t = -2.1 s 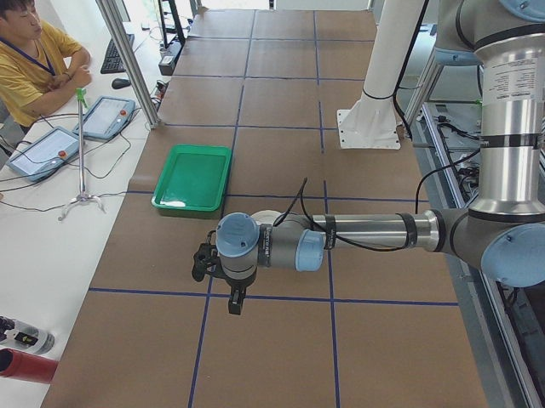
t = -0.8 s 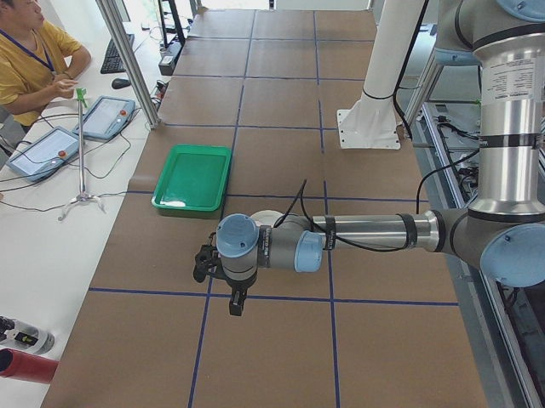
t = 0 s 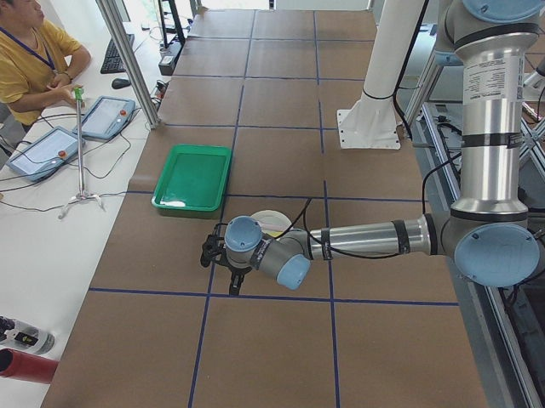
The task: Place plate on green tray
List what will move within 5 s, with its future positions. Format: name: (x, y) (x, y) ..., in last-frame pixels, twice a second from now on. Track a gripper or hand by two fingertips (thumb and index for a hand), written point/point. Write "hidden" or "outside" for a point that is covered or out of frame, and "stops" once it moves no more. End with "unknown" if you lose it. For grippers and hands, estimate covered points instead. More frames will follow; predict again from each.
white plate with yellow utensil: (268, 233) (268, 233) (268, 233) (268, 233) (268, 233) (268, 232) (268, 232) (268, 231) (263, 228) (242, 217) (222, 206)
black robot gripper: (233, 294)/(238, 282) (240, 281)/(244, 270) (247, 268)/(251, 258) (252, 262)/(256, 252) (256, 259)/(259, 249) (258, 259)/(262, 250) (259, 259)/(262, 250) (256, 260)/(260, 252) (250, 258)/(253, 250) (229, 248)/(232, 240) (208, 238)/(211, 230)
human hand on the right: (54, 76)/(48, 86) (51, 53)/(44, 56) (47, 30)/(41, 27) (45, 22)/(39, 18) (44, 20)/(38, 16) (44, 20)/(38, 17) (44, 19)/(37, 15) (44, 16)/(36, 9) (45, 14)/(36, 5) stops

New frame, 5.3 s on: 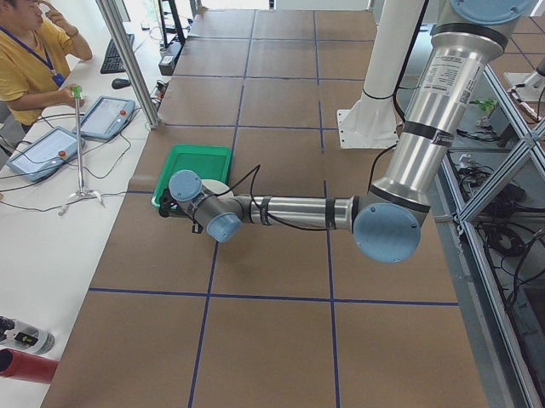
white plate with yellow utensil: (210, 200) (189, 184) (193, 175) stops
black robot gripper: (196, 232)/(199, 224) (175, 214)/(179, 207) (182, 201)/(185, 194) (186, 199)/(190, 192) (187, 199)/(191, 192) (187, 198)/(191, 190) (191, 206)/(194, 197) (194, 213)/(198, 204) (201, 226)/(205, 216) (221, 257)/(225, 246) (241, 289)/(244, 276)
human hand on the right: (47, 13)/(38, 2) (46, 14)/(38, 2) (47, 17)/(42, 9) (49, 21)/(45, 17) (50, 22)/(45, 15) (49, 20)/(43, 8) (53, 27)/(50, 22) (58, 33)/(58, 36) (62, 38)/(63, 47) stops

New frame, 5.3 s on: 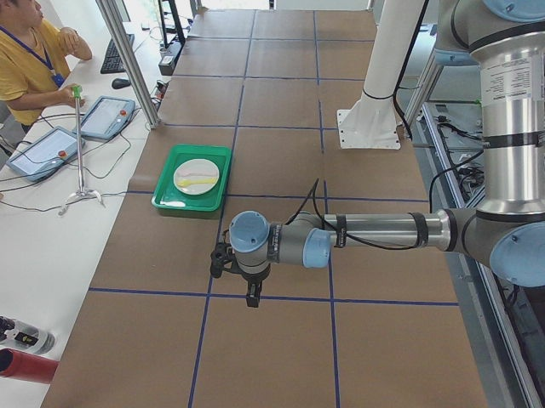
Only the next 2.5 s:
black robot gripper: (252, 306)/(255, 293) (256, 314)/(257, 301) (259, 321)/(260, 308) (256, 320)/(258, 306) stops
human hand on the right: (62, 39)/(66, 48) (62, 39)/(66, 48) (62, 39)/(66, 47) (61, 38)/(65, 45) (62, 34)/(69, 41) (68, 26)/(81, 31)

